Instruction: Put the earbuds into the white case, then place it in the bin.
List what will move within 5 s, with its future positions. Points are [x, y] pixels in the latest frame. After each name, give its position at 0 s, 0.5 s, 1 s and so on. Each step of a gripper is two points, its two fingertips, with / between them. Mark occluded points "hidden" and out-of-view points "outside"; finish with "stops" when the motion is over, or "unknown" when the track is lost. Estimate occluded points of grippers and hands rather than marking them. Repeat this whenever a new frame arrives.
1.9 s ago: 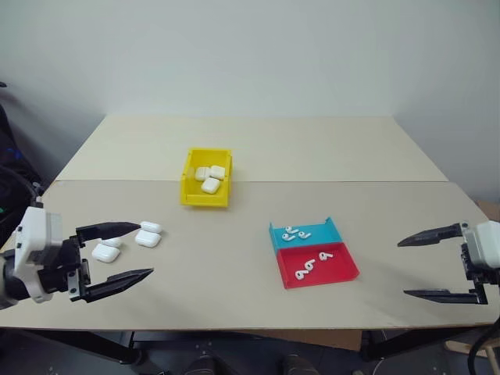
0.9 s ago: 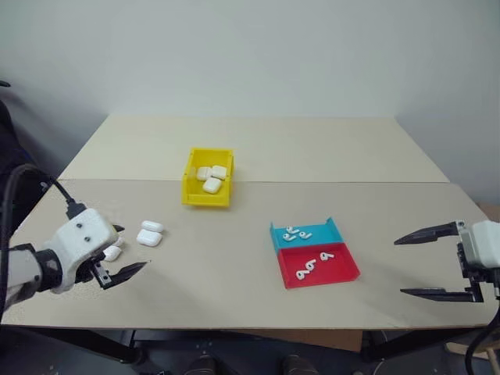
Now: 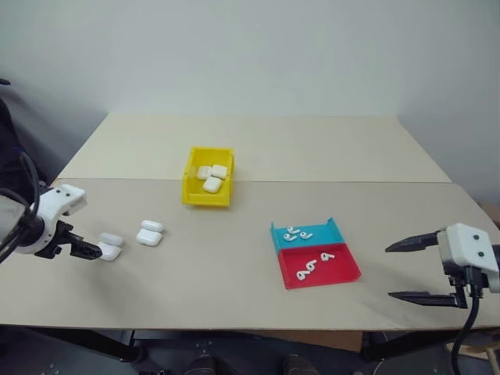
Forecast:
white earbud case: [108, 249] [108, 249] [108, 249] [108, 247] [108, 242] [122, 222] [205, 206] [223, 213] [226, 224] [228, 230] [227, 230]
left gripper: [86, 243]/[102, 254] [91, 243]/[112, 254] [95, 243]/[122, 254] [97, 242]/[124, 254] [96, 240]/[121, 251] [111, 222]/[136, 236] [197, 201]/[223, 221] [217, 204]/[242, 227] [221, 214]/[244, 239] [223, 219]/[245, 245] [223, 219]/[245, 245]
right gripper: [384, 251]/[387, 294] [383, 252]/[385, 294] [382, 253]/[383, 294] [382, 255]/[382, 296] [381, 253]/[381, 294] [377, 246]/[379, 287] [358, 234]/[371, 276] [335, 242]/[348, 276] [312, 255]/[322, 279] [297, 266]/[304, 282] [297, 269]/[302, 282]

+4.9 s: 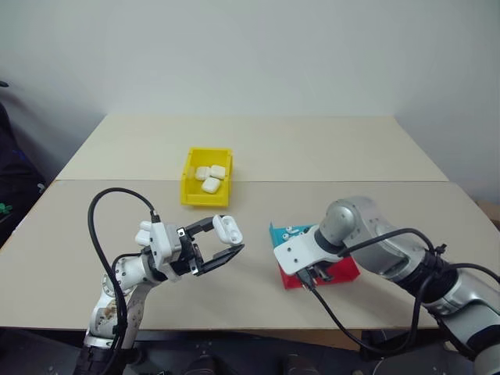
white earbud case: [227, 230] [228, 230] [228, 230] [231, 226] [234, 221] [242, 215] [250, 213] [255, 213] [256, 214] [257, 216] [251, 221]
white earbud: hidden hidden hidden hidden [291, 245] [293, 213] [292, 176] [270, 185] [257, 198] [258, 202] [252, 209]
left gripper: [223, 219]/[245, 245] [223, 219]/[245, 245] [223, 219]/[245, 245] [226, 214]/[249, 241] [229, 210]/[253, 238] [238, 201]/[263, 234] [247, 197]/[270, 235] [252, 197]/[276, 237] [253, 198]/[277, 240] [254, 200]/[277, 241] [248, 205]/[269, 244]
right gripper: [297, 269]/[302, 282] [297, 270]/[301, 280] [298, 271]/[301, 280] [293, 258]/[296, 268] [289, 244]/[290, 256] [288, 206]/[290, 219] [285, 167]/[288, 183] [262, 174]/[265, 192] [251, 188]/[252, 205] [253, 189]/[255, 210] [264, 189]/[267, 215]

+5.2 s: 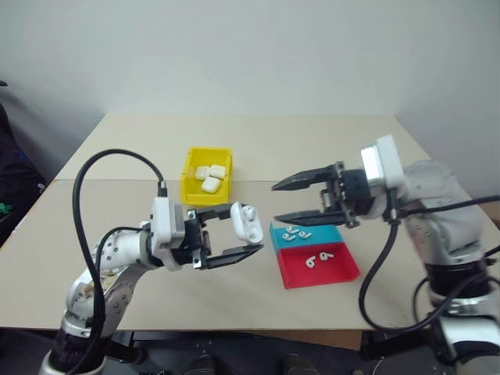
white earbud case: [247, 223] [227, 255] [228, 259] [228, 259] [228, 258] [228, 257] [230, 257] [230, 257] [230, 256] [235, 244] [245, 224]
white earbud: [248, 213] [229, 246] [230, 249] [229, 249] [229, 248] [230, 248] [231, 248] [231, 248] [231, 247] [236, 235] [246, 216]
white earbud: [305, 235] [305, 235] [305, 235] [305, 235] [305, 235] [305, 235] [305, 235] [305, 235] [305, 235] [311, 213] [302, 192]
left gripper: [243, 208]/[264, 246] [226, 240]/[241, 273] [227, 243]/[242, 277] [227, 243]/[241, 276] [227, 242]/[241, 275] [227, 241]/[242, 274] [230, 241]/[244, 274] [230, 241]/[244, 274] [230, 241]/[244, 274] [233, 229]/[249, 262] [242, 209]/[262, 245]
right gripper: [271, 188]/[274, 218] [300, 203]/[303, 221] [301, 220]/[307, 235] [298, 228]/[305, 243] [298, 229]/[304, 242] [299, 230]/[302, 240] [299, 230]/[302, 239] [299, 230]/[302, 239] [299, 230]/[302, 239] [306, 209]/[308, 218] [299, 186]/[299, 198]

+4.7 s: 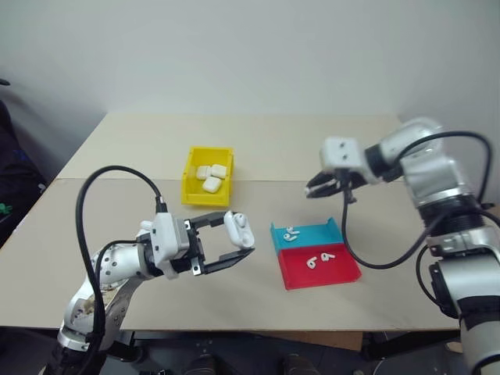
white earbud case: [239, 230] [250, 221] [261, 212] [265, 209] [265, 210] [264, 211] [270, 211] [278, 213] [254, 179] [219, 127] [202, 156]
white earbud: [240, 221] [251, 212] [262, 204] [267, 200] [266, 201] [266, 201] hidden hidden hidden hidden hidden
white earbud: [309, 190] [297, 193] [285, 196] [279, 201] [276, 209] [273, 217] [277, 219] hidden hidden hidden hidden
left gripper: [235, 214]/[255, 248] [246, 206]/[267, 242] [257, 197]/[278, 235] [261, 194]/[283, 233] [261, 195]/[283, 234] [260, 195]/[282, 234] [264, 195]/[286, 233] [270, 195]/[291, 232] [246, 168]/[269, 194] [210, 126]/[236, 137] [192, 154]/[218, 158]
right gripper: [306, 185]/[306, 197] [295, 186]/[294, 199] [283, 187]/[281, 201] [281, 191]/[278, 206] [283, 196]/[281, 215] [285, 202]/[284, 223] [268, 197]/[267, 211] [245, 207]/[244, 213] [267, 198]/[267, 202] [298, 182]/[299, 185] [308, 192]/[309, 195]

